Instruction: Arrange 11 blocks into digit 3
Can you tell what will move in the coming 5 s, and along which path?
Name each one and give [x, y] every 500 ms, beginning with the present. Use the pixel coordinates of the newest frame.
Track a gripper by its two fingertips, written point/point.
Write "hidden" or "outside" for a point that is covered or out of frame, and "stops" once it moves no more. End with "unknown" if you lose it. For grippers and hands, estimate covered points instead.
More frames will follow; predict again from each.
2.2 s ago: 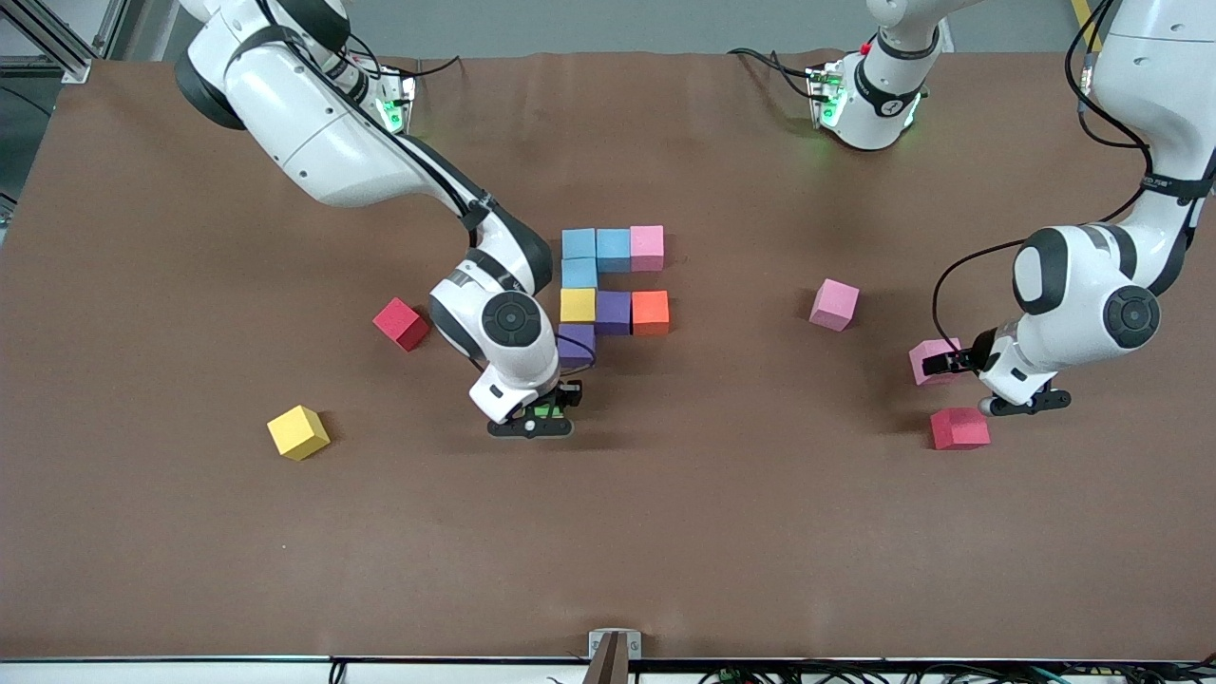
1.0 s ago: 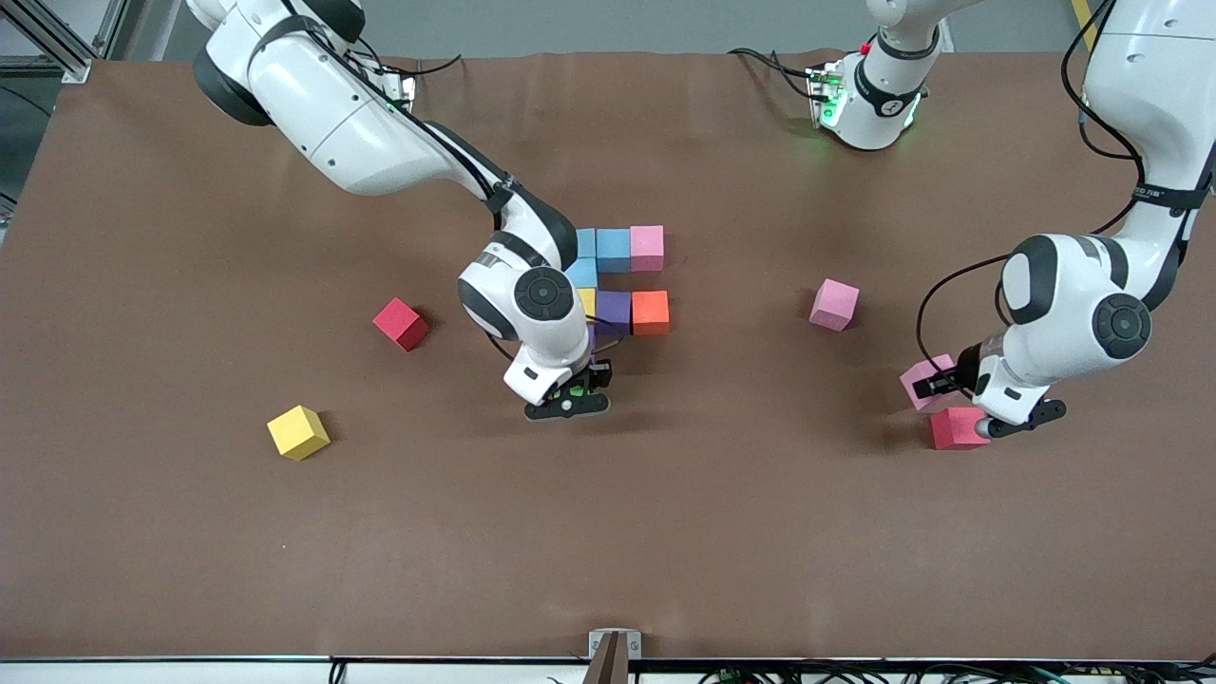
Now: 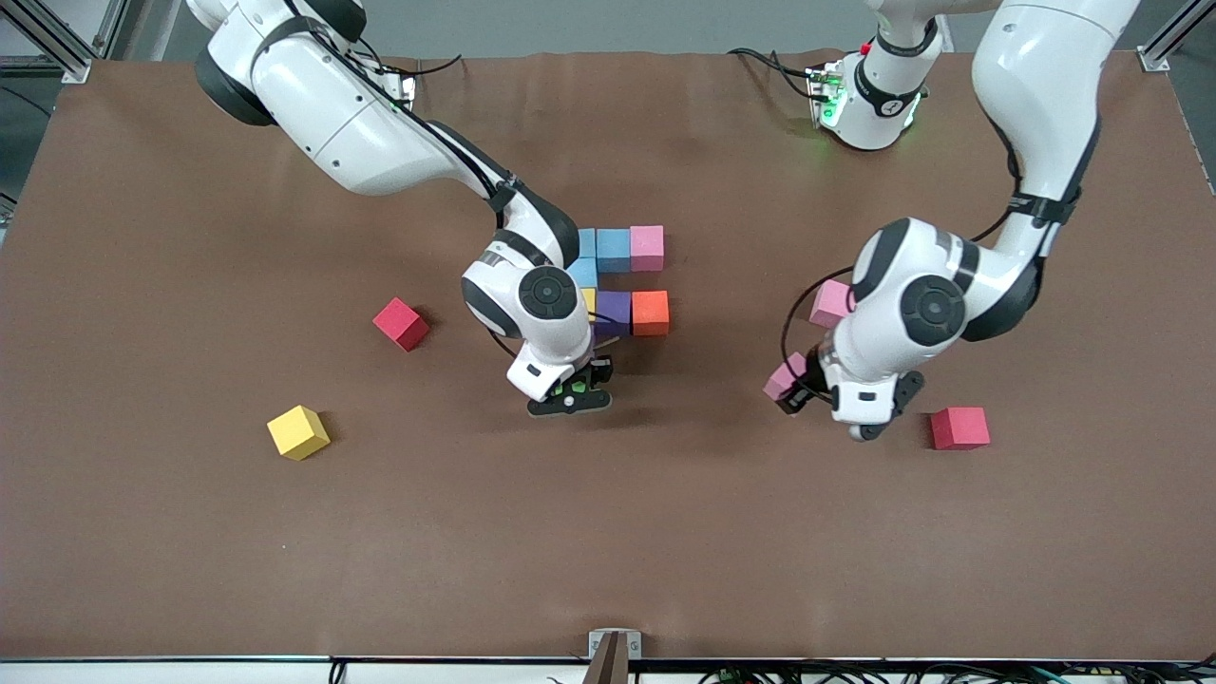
pink block: [788, 380] [731, 375] [711, 380] [694, 380] [671, 384] [665, 384] [665, 384] [657, 384] [634, 370] stops
robot's left gripper: [786, 400]/[806, 379] [728, 395]/[744, 370] [709, 400]/[722, 374] [695, 400]/[704, 371] [673, 404]/[679, 375] [668, 403]/[672, 374] [668, 403]/[672, 374] [663, 406]/[665, 377] [637, 385]/[633, 357] stops
robot's right gripper: [559, 390]/[589, 386] [560, 388]/[591, 385] [563, 385]/[594, 382] [563, 385]/[594, 382] [564, 385]/[595, 381] [566, 384]/[596, 380] [558, 384]/[603, 378] [551, 392]/[602, 386] [497, 396]/[551, 394] [387, 422]/[445, 427] [352, 415]/[410, 422]

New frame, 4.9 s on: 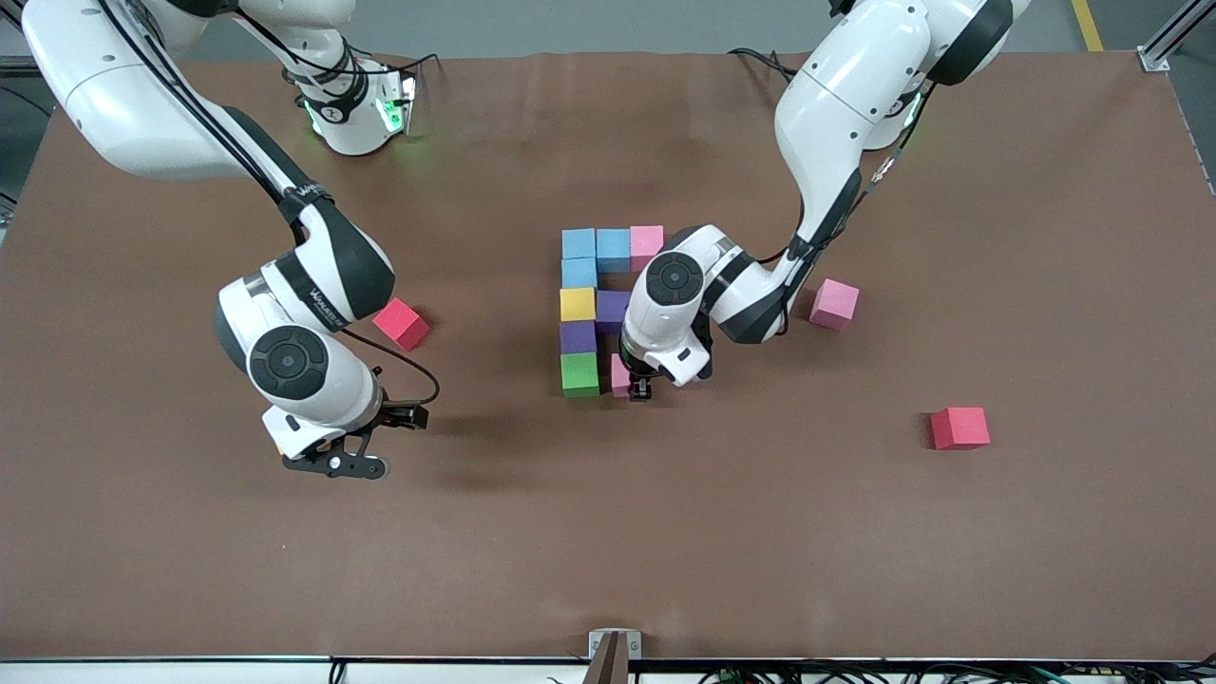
robot's left gripper: [633, 391]/[632, 364] [628, 393]/[630, 366] [624, 394]/[625, 367] [617, 393]/[617, 366] [617, 393]/[617, 366] [617, 402]/[616, 355] [612, 401]/[613, 352] [684, 384]/[703, 336] [777, 350]/[823, 324] [794, 320]/[847, 322] [821, 308]/[870, 322]
robot's right gripper: [352, 416]/[410, 423] [331, 411]/[386, 420] [314, 397]/[369, 407] [310, 389]/[366, 401] [271, 384]/[330, 392] [199, 348]/[263, 351] [139, 297]/[214, 298] [114, 282]/[191, 285] [118, 282]/[194, 283] [113, 279]/[190, 281] [95, 278]/[174, 280]

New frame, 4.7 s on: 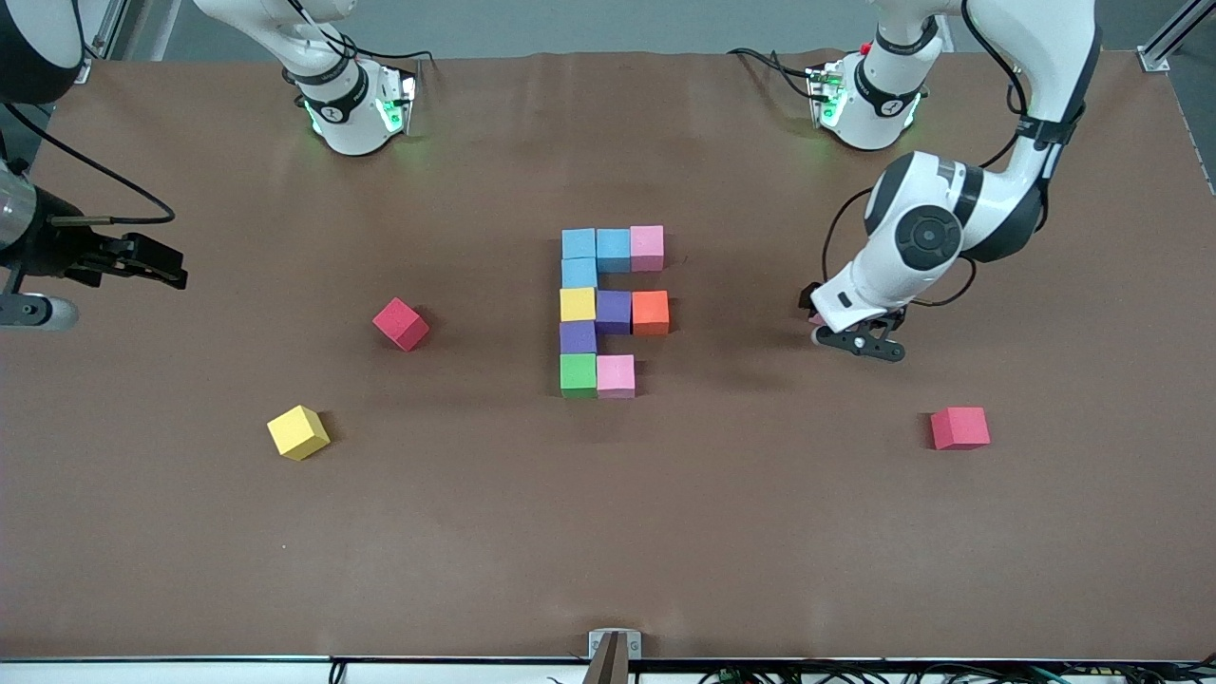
pink block: [834, 304] [834, 304] hidden hidden [788, 354] [738, 382] [699, 389] [677, 388] [663, 383] [656, 379] [654, 376]
robot's left gripper: [811, 314]/[863, 326] [813, 302]/[860, 316] [810, 299]/[853, 313] [816, 317]/[845, 322] [779, 358]/[807, 350] [737, 400]/[754, 377] [697, 404]/[700, 376] [680, 405]/[675, 377] [666, 397]/[662, 370] [660, 394]/[657, 366] [655, 390]/[653, 363]
robot's right gripper: [105, 279]/[183, 281] [96, 271]/[176, 274] [99, 264]/[178, 267] [99, 264]/[178, 267] [92, 243]/[170, 245] [72, 227]/[152, 231] [72, 206]/[153, 209] [72, 191]/[152, 193] [60, 173]/[143, 174] [52, 162]/[133, 165] [57, 162]/[137, 165]

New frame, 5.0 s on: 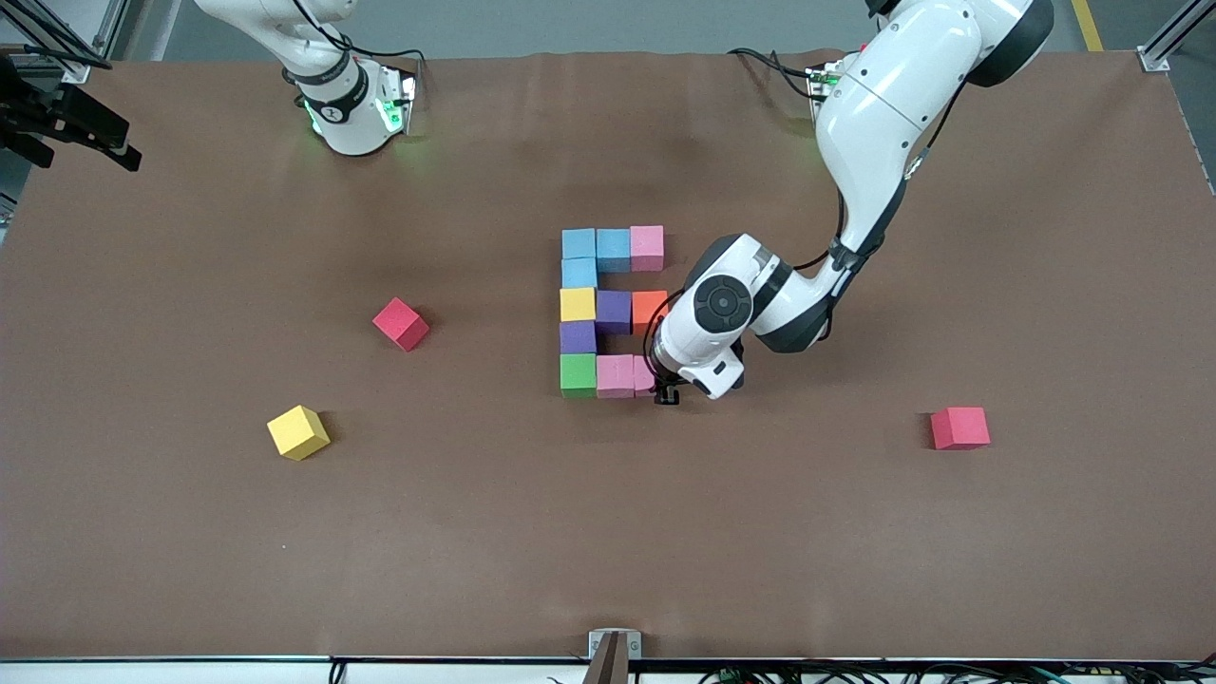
robot's left gripper: [655, 390]/[653, 363] [655, 395]/[655, 357] [651, 407]/[653, 358] [669, 411]/[678, 359] [708, 415]/[726, 363] [711, 414]/[731, 364] [723, 425]/[742, 374] [751, 441]/[778, 392] [852, 434]/[897, 395] [981, 345]/[1049, 315] [1063, 250]/[1141, 230]
robot's right gripper: [57, 162]/[137, 165] [57, 162]/[137, 165] [57, 162]/[138, 165] [58, 162]/[139, 165] [59, 162]/[139, 165] [59, 163]/[139, 165] [59, 163]/[140, 165] [59, 163]/[139, 164] [44, 165]/[129, 164] [34, 168]/[119, 168] [21, 170]/[106, 168]

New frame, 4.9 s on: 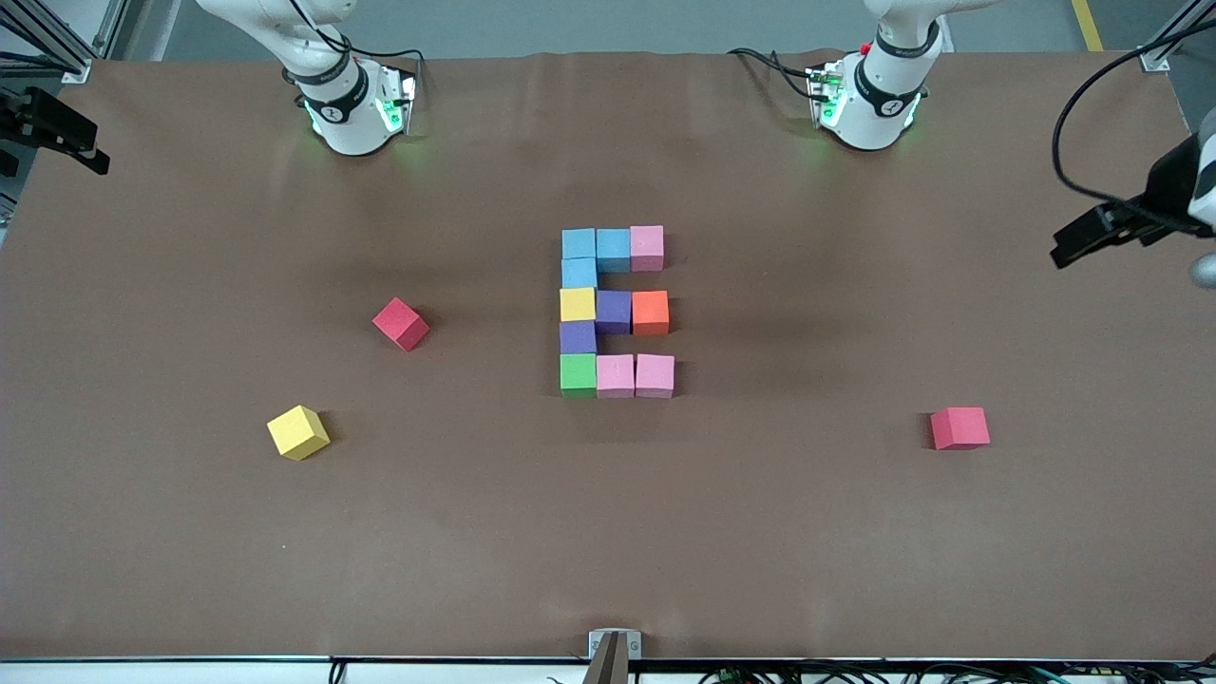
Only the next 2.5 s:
robot's left gripper: [1058, 259]/[1136, 238] [1056, 217]/[1136, 200] [1044, 213]/[1126, 207] [1041, 214]/[1123, 210] [1039, 215]/[1120, 210] [1007, 204]/[1088, 202]

